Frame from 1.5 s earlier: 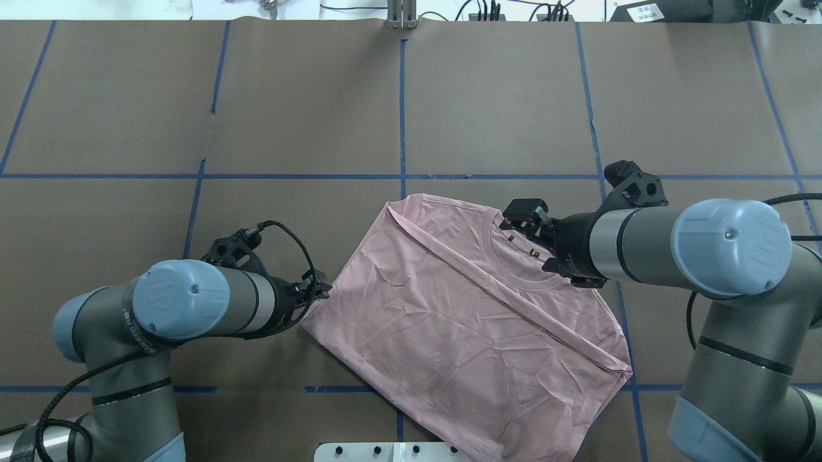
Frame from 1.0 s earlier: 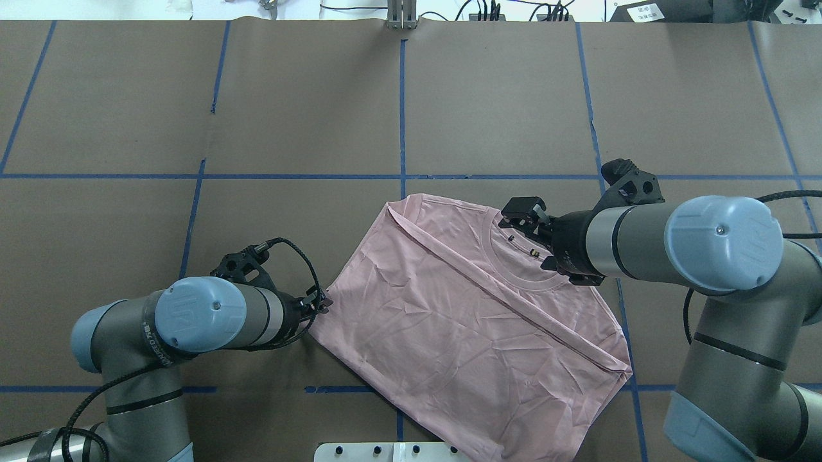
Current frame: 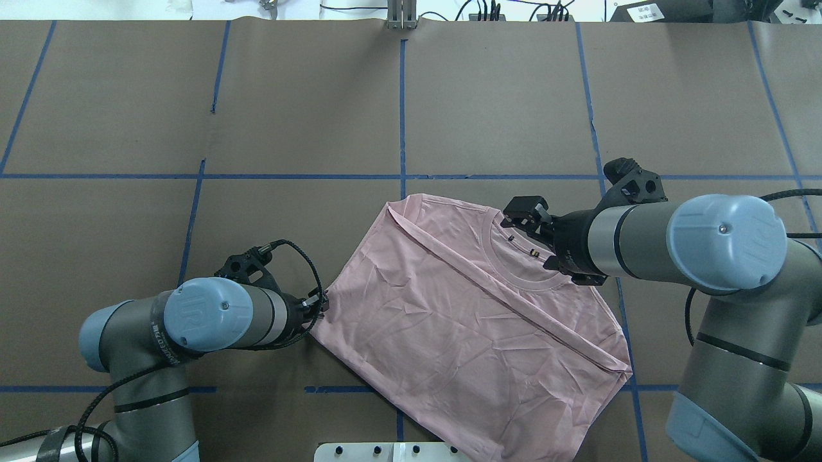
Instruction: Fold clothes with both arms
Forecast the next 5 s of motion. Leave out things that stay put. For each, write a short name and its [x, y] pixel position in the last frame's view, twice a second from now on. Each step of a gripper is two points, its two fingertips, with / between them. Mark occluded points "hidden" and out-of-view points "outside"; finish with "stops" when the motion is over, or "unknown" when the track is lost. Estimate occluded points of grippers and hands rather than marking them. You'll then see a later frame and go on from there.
pink t-shirt: [471, 326] [460, 316] [448, 305] [433, 286] [406, 238] [402, 231] stops
robot's left gripper: [299, 326]/[322, 311] [312, 313]/[313, 312] [302, 268]/[303, 268] [312, 170]/[313, 170] [332, 102]/[333, 101] [307, 106]/[330, 92] [284, 127]/[308, 111] [279, 138]/[302, 120] [273, 145]/[296, 127] stops
robot's right gripper: [506, 223]/[545, 261] [506, 223]/[546, 261] [507, 223]/[546, 261] [505, 222]/[544, 260] [503, 219]/[542, 258] [486, 225]/[525, 264] [452, 253]/[489, 293] [438, 292]/[471, 331] [442, 309]/[472, 346] [444, 323]/[474, 357] [442, 321]/[471, 354]

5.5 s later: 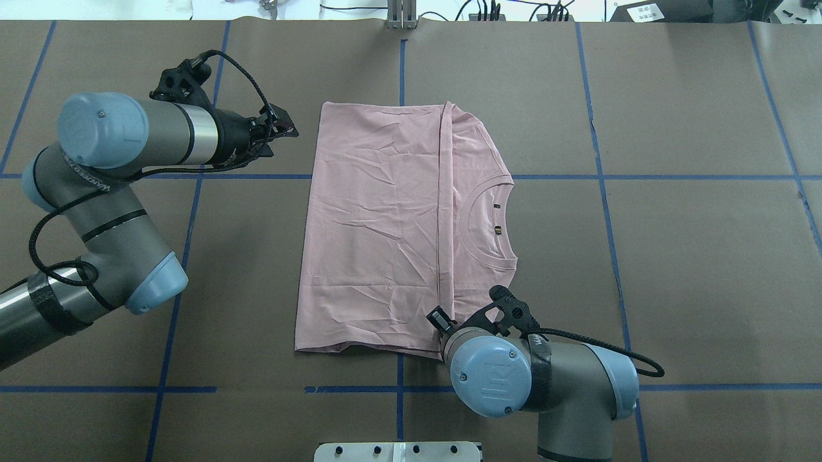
robot's right gripper: [443, 323]/[470, 353] [445, 325]/[469, 352] [446, 326]/[469, 352] [447, 326]/[469, 351] [455, 337]/[458, 340] [455, 342]/[455, 342] [446, 335]/[464, 354] [443, 329]/[470, 359] [445, 330]/[470, 358] [445, 335]/[465, 356] [446, 341]/[462, 357]

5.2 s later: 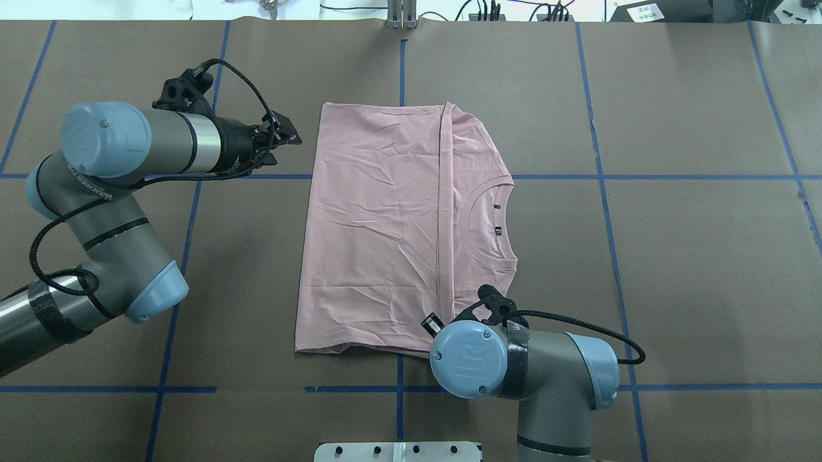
pink t-shirt: [402, 231] [403, 234] [403, 234] [407, 237] [408, 239] [408, 239] [408, 239] [409, 241] [414, 259] [419, 278] [422, 264]
robot's left gripper: [275, 158]/[298, 139] [276, 158]/[298, 139] [294, 186]/[316, 165] [297, 290]/[321, 268] [297, 353]/[323, 331] [302, 363]/[324, 345] [307, 362]/[326, 347] [319, 350]/[322, 348] [320, 355]/[321, 355] [319, 372]/[320, 371] [327, 254]/[328, 254]
robot's right gripper: [448, 343]/[460, 355] [453, 346]/[454, 347] [456, 345]/[458, 346] [463, 346]/[464, 348] [462, 346]/[464, 348] [462, 346]/[464, 347] [461, 346]/[463, 347] [462, 344]/[464, 346] [467, 360]/[469, 362] [491, 362]/[493, 364] [474, 246]/[476, 248]

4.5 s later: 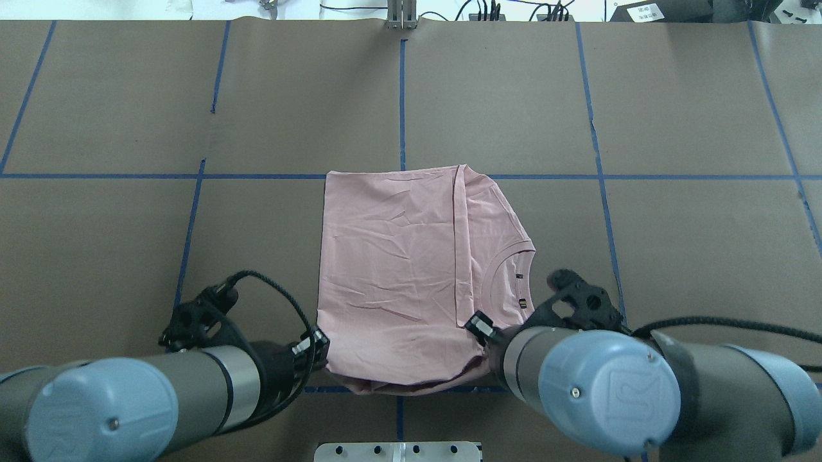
pink t-shirt: [420, 280] [422, 262] [423, 244] [423, 238] stops
robot's left gripper: [321, 359]/[322, 359] [327, 247]/[328, 246] [327, 217]/[328, 216] [330, 201]/[331, 200] [312, 154]/[331, 145] [266, 144]/[307, 131] [138, 115]/[180, 117] outside outside outside outside
robot's right gripper: [490, 349]/[492, 351] [473, 238]/[474, 240] [467, 201]/[469, 203] [459, 183]/[461, 185] [463, 129]/[487, 145] [514, 106]/[554, 124] [639, 73]/[684, 86] [789, 56]/outside outside outside outside

